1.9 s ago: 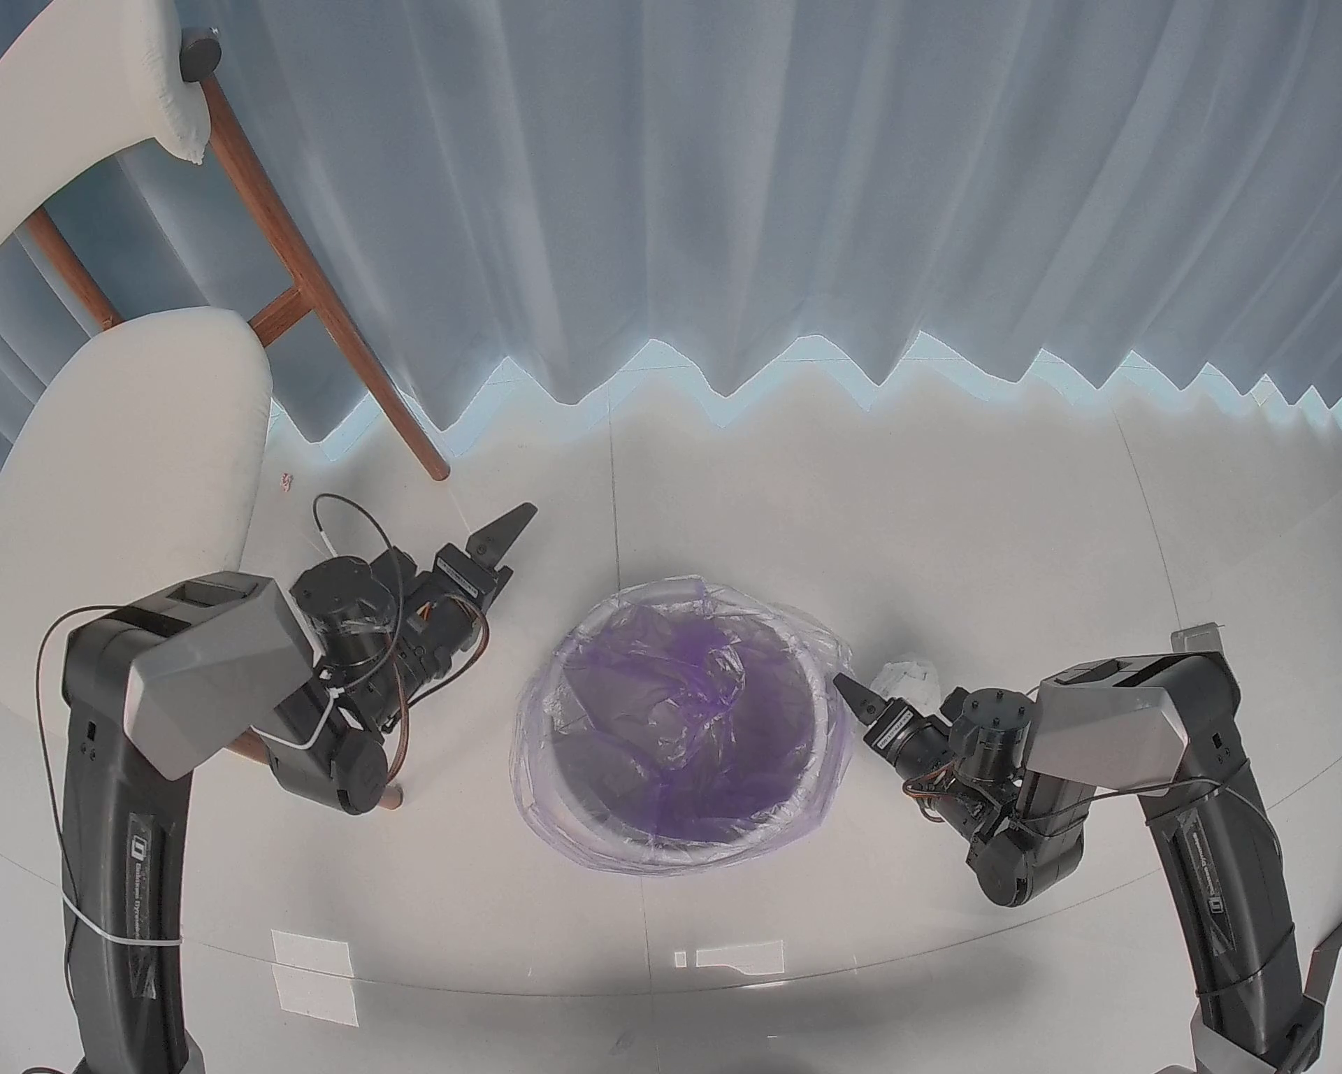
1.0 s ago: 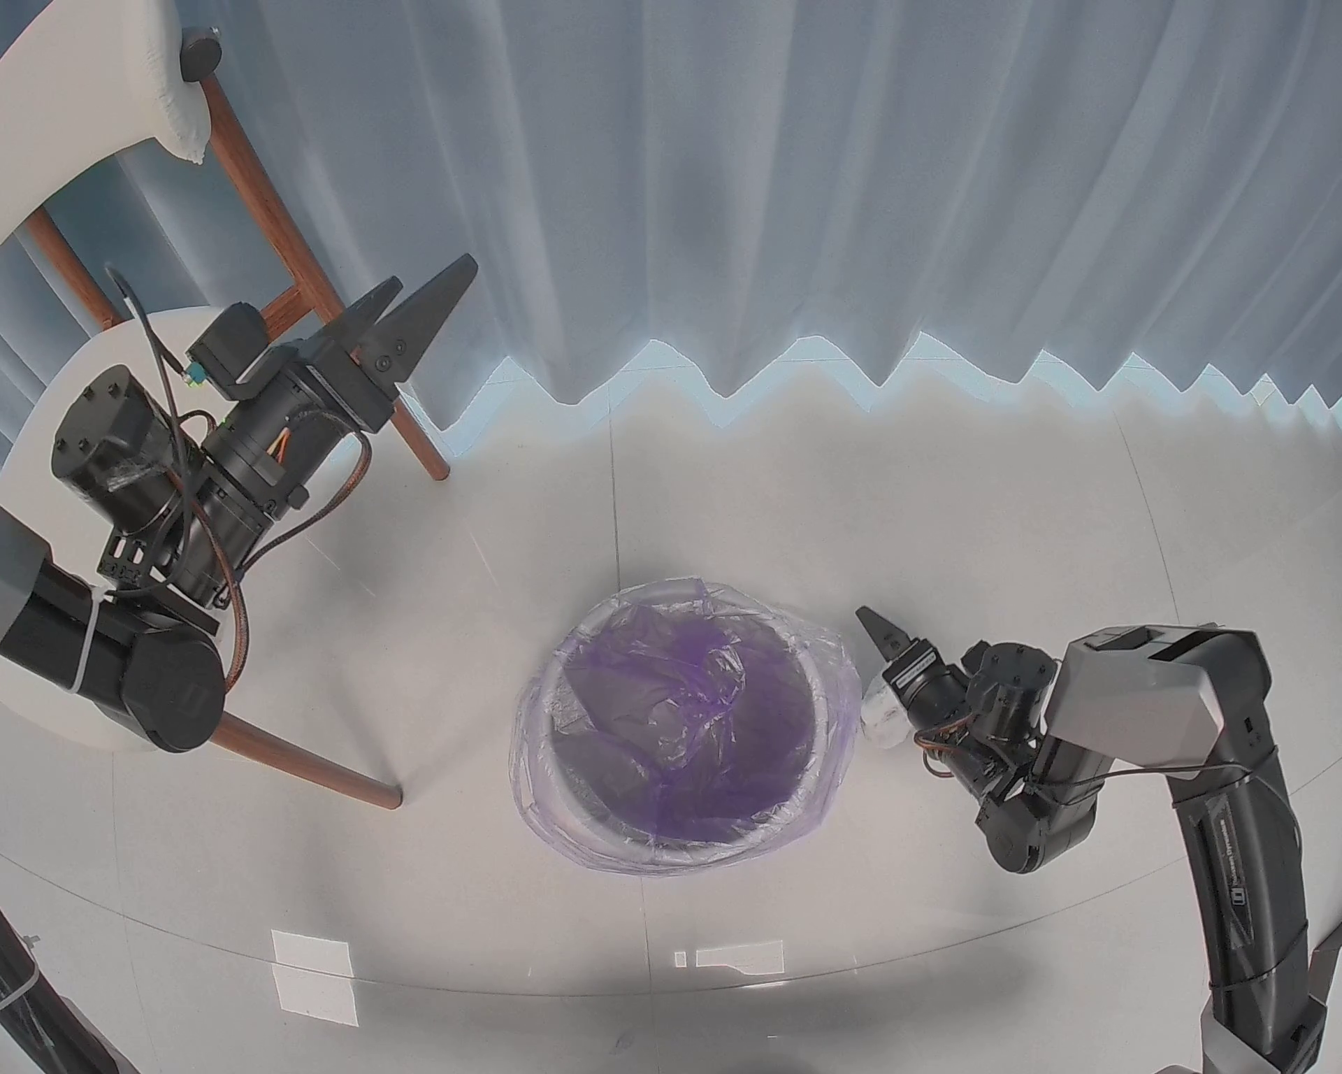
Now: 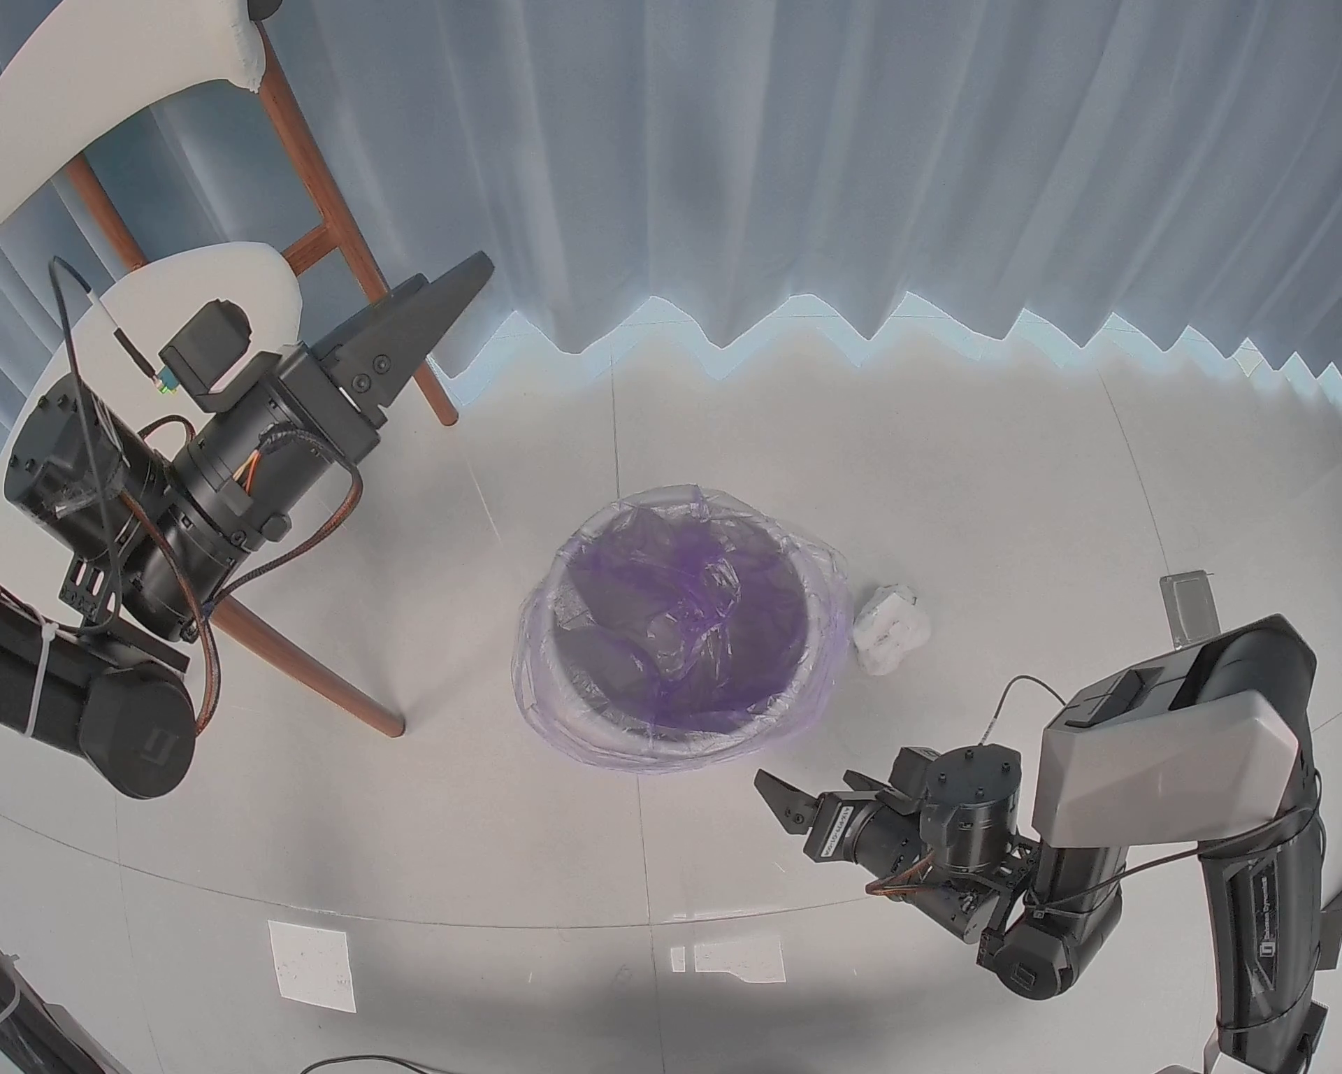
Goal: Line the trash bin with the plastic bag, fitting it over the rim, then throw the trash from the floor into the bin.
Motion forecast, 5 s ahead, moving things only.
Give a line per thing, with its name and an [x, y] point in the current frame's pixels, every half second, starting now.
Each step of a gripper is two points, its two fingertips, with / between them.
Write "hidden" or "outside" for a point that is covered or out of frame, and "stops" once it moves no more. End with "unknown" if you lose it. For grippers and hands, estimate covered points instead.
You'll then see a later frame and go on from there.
purple plastic bag: [684, 627] [689, 627] [694, 627] [691, 617] [690, 610] [689, 594] [688, 576] stops
round trash bin: [681, 623] [689, 622] [696, 621] [692, 609] [690, 602] [689, 587] [684, 570] stops
robot's left gripper: [421, 284]/[481, 269] [427, 286]/[487, 272] [428, 290]/[489, 277] [428, 293]/[498, 293] [427, 293]/[497, 294] [430, 299]/[500, 300] [433, 306]/[503, 310] [444, 322]/[516, 329] [453, 332]/[525, 341] [456, 337]/[529, 346] [457, 341]/[530, 351]
robot's right gripper: [767, 780]/[851, 783] [738, 734]/[821, 741] [734, 745]/[817, 750] [739, 745]/[823, 750] [735, 738]/[817, 745] [744, 708]/[820, 719] [742, 691]/[813, 712] [753, 695]/[822, 727] [765, 696]/[832, 740] [827, 685]/[894, 732] [842, 556]/[902, 602]

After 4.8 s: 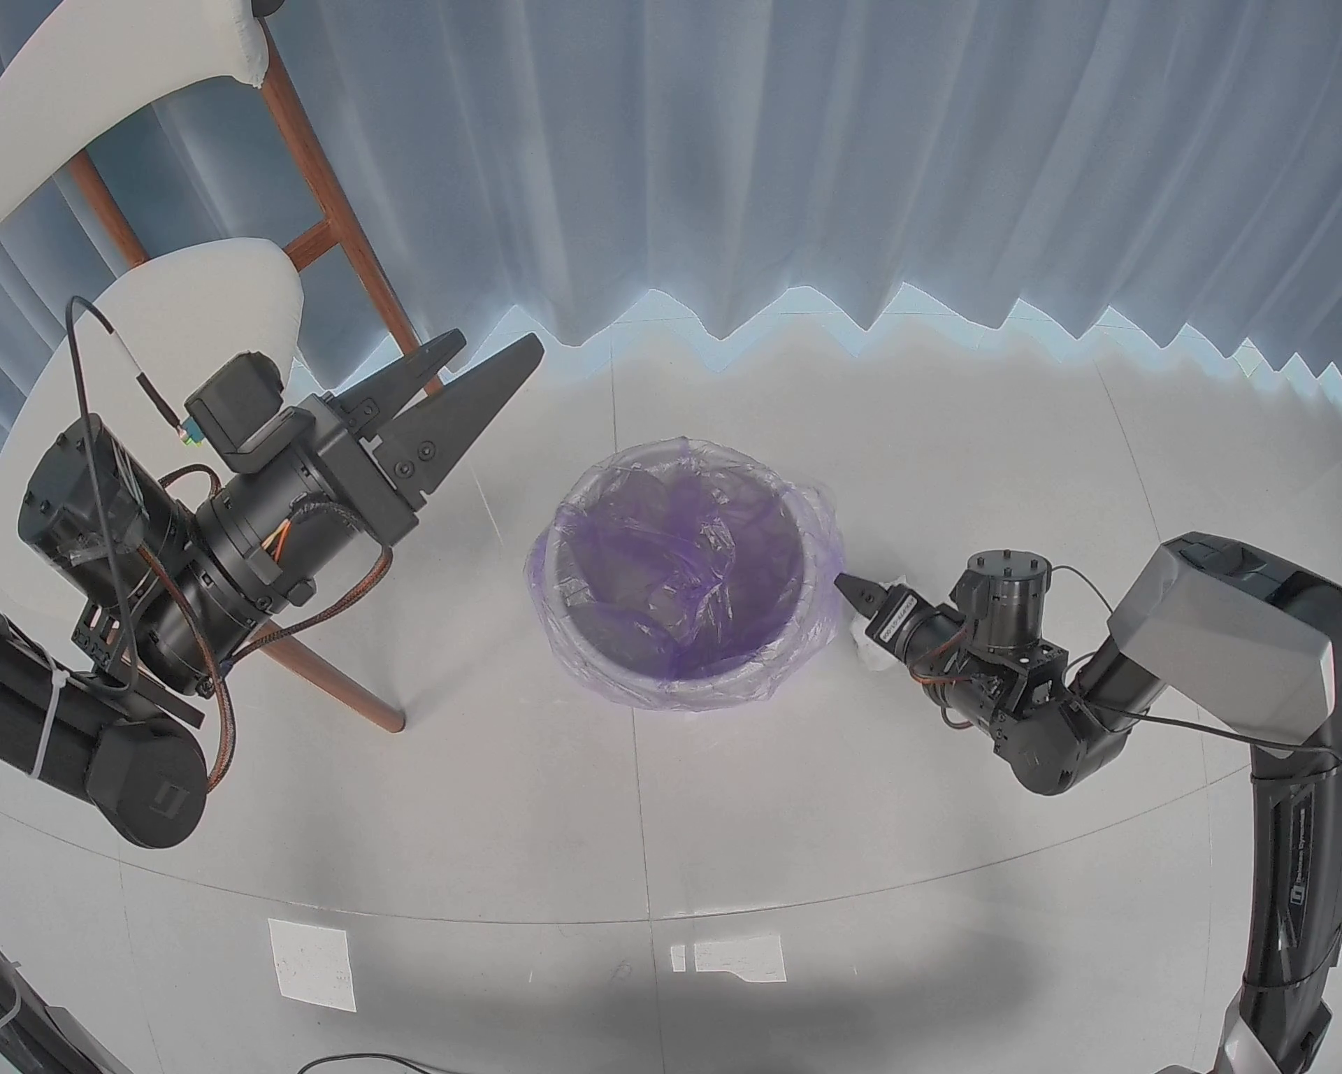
robot's left gripper: [457, 339]/[529, 349] [459, 346]/[533, 356] [464, 352]/[538, 364] [474, 396]/[550, 409] [487, 497]/[570, 499] [472, 659]/[551, 655] [473, 694]/[550, 688] [494, 676]/[561, 656] [503, 665]/[568, 639] [505, 687]/[566, 655] [498, 698]/[557, 661]
robot's right gripper: [844, 585]/[907, 632] [828, 575]/[887, 618] [815, 623]/[877, 664] [831, 603]/[882, 663] [898, 569]/[936, 641] [999, 626]/[1012, 695] [1011, 640]/[1018, 713] stops

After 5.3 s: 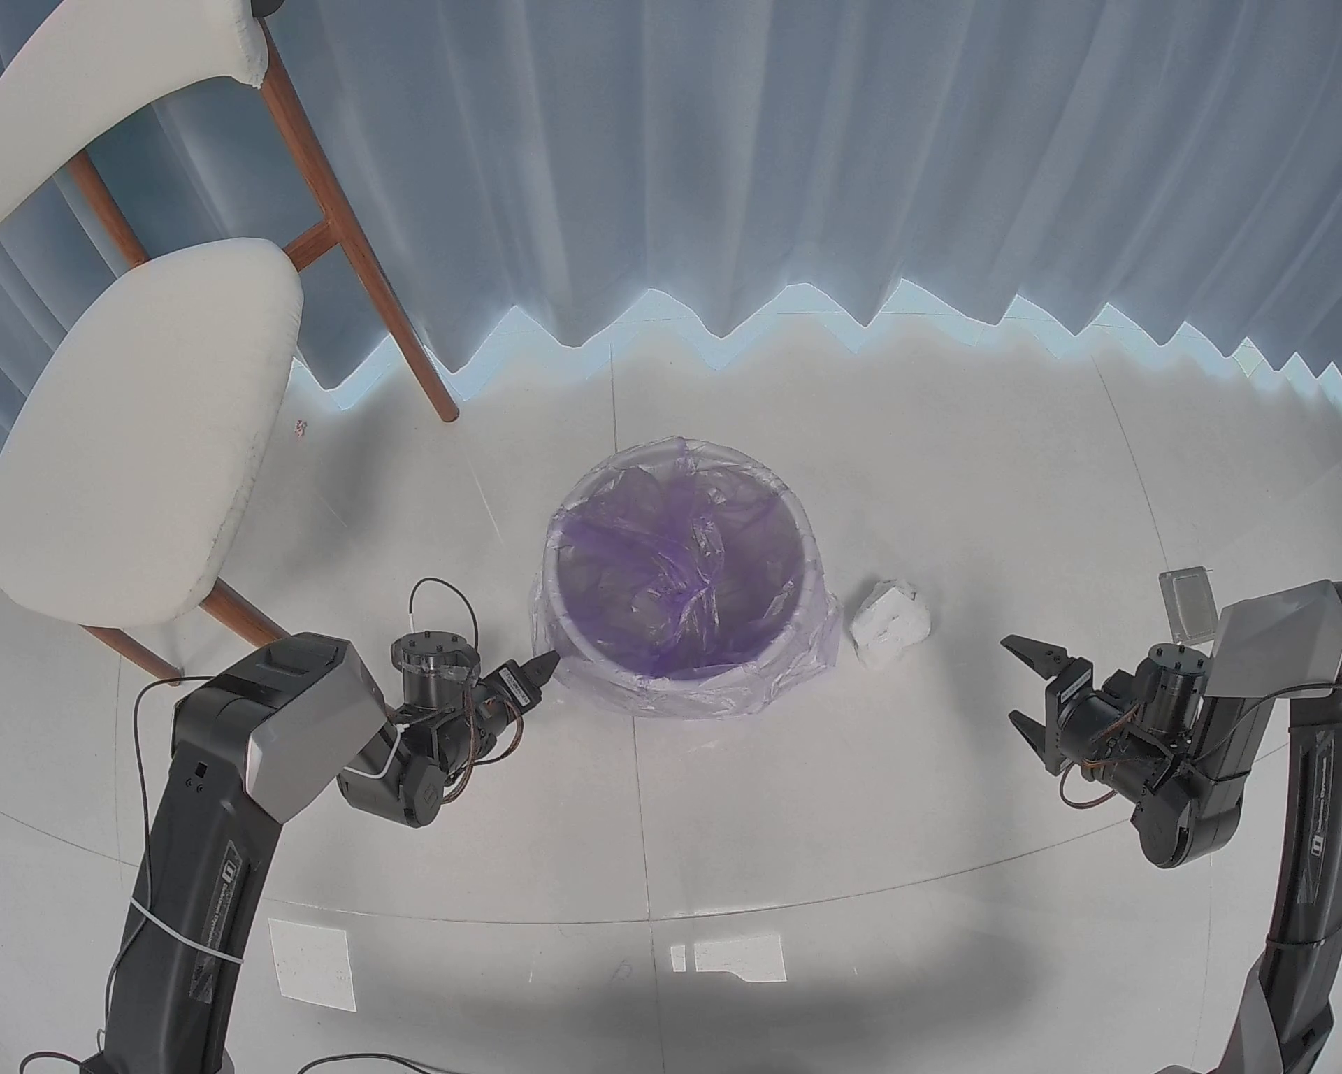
crumpled white paper: [889, 623] [889, 623] [889, 623] [889, 623] [889, 623] [889, 623] [889, 623] [900, 626] [913, 629] [926, 633] [845, 572]
robot's left gripper: [499, 697]/[555, 658] [503, 657]/[555, 624] [472, 599]/[525, 562] [431, 437]/[507, 415] [286, 251]/[335, 233] [264, 249]/[307, 238] [283, 292]/[336, 288] [295, 312]/[351, 314] [298, 316]/[356, 318] [298, 316]/[356, 318] [296, 318]/[360, 328]
robot's right gripper: [1006, 650]/[1014, 721] [1006, 651]/[1014, 723] [1006, 652]/[1014, 724] [990, 669]/[1013, 728] [918, 667]/[979, 686] [879, 626]/[944, 636] [856, 608]/[921, 616] [878, 618]/[891, 619] [899, 617]/[905, 618] [931, 639]/[938, 640] [860, 602]/[868, 602]

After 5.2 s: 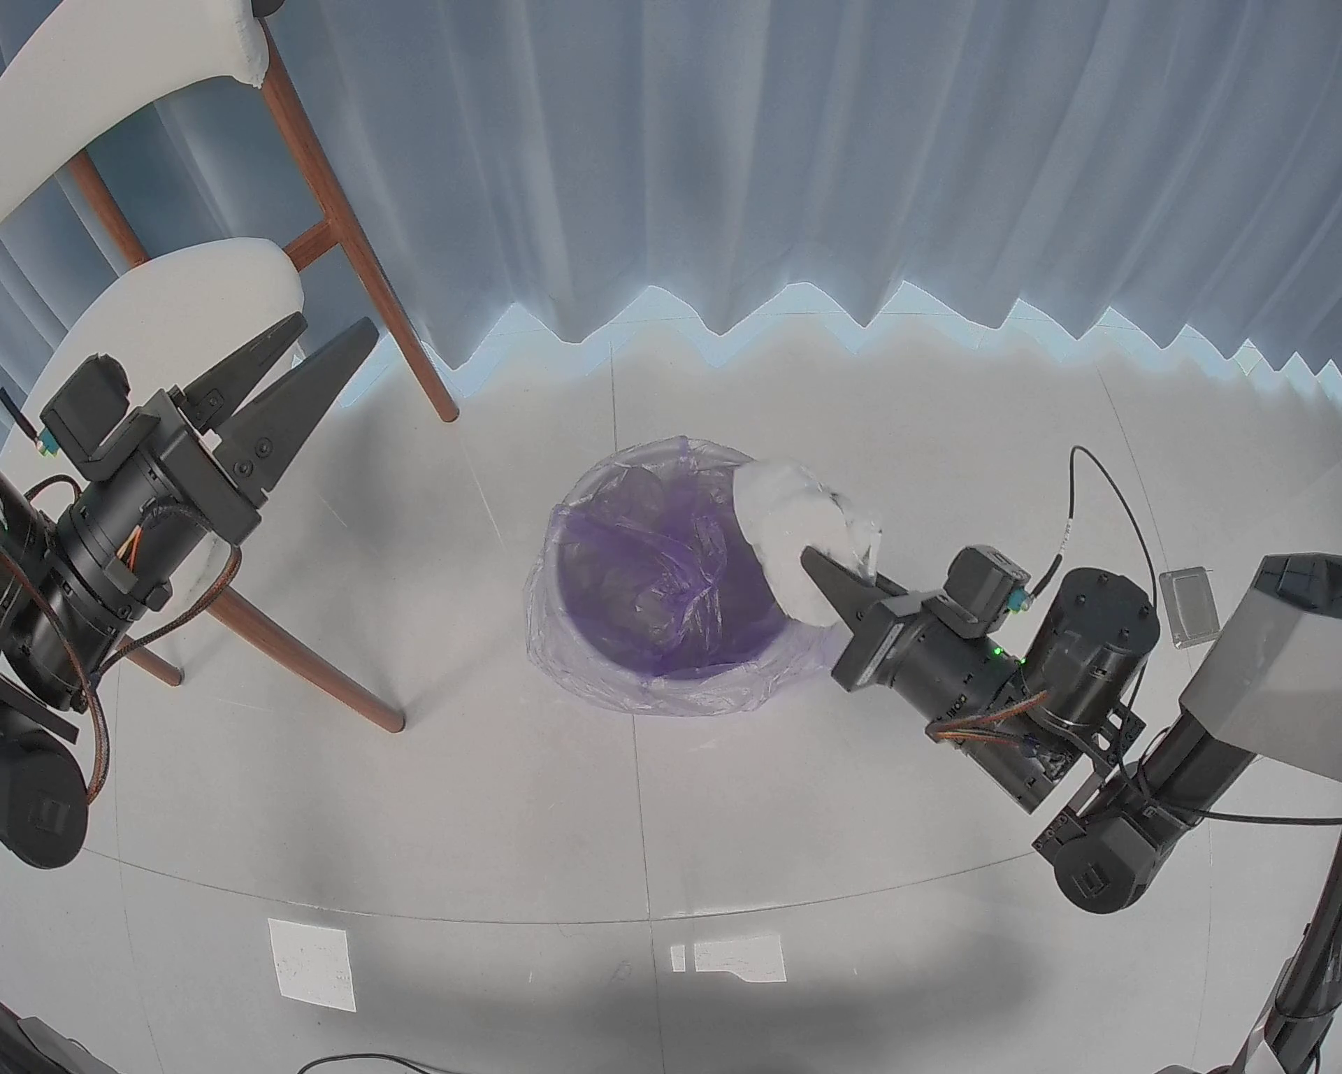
crumpled white paper: [803, 541] [764, 530] [726, 519] [700, 525] [692, 558] [685, 591] stops
robot's left gripper: [299, 321]/[364, 333] [297, 319]/[363, 329] [310, 338]/[380, 356] [326, 358]/[400, 384] [327, 360]/[401, 386] [328, 357]/[402, 384] [335, 366]/[414, 399] [297, 366]/[396, 402] [173, 448]/[268, 463] [5, 615]/[70, 641] outside/[60, 885]
robot's right gripper: [812, 559]/[821, 559] [723, 429]/[732, 430] [693, 500]/[701, 500] [710, 552]/[718, 552] [705, 557]/[717, 556] [671, 528]/[756, 520] [745, 513]/[834, 509] [1002, 444]/[1086, 450] [1246, 418]/[1306, 437] outside outside

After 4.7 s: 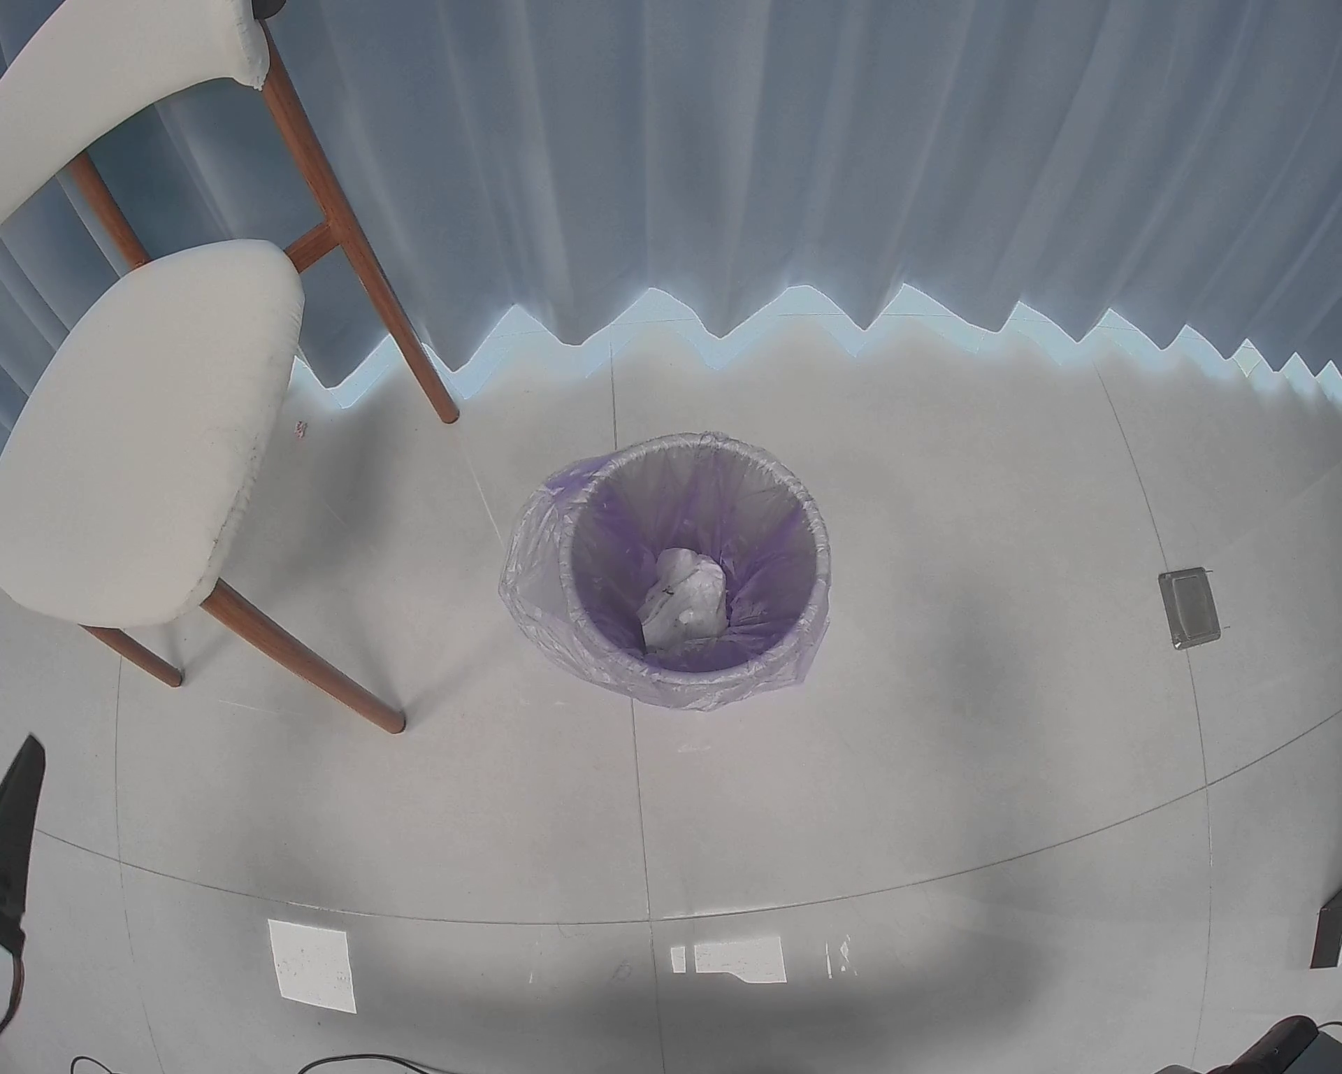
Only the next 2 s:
robot's left gripper: outside/[33, 745] [18, 864]/[103, 929] [59, 893]/[156, 951] [38, 889]/[132, 931] [45, 891]/[136, 934]
robot's right gripper: outside outside [1262, 890]/[1322, 838] [1249, 905]/[1319, 860] [1273, 887]/[1341, 852]

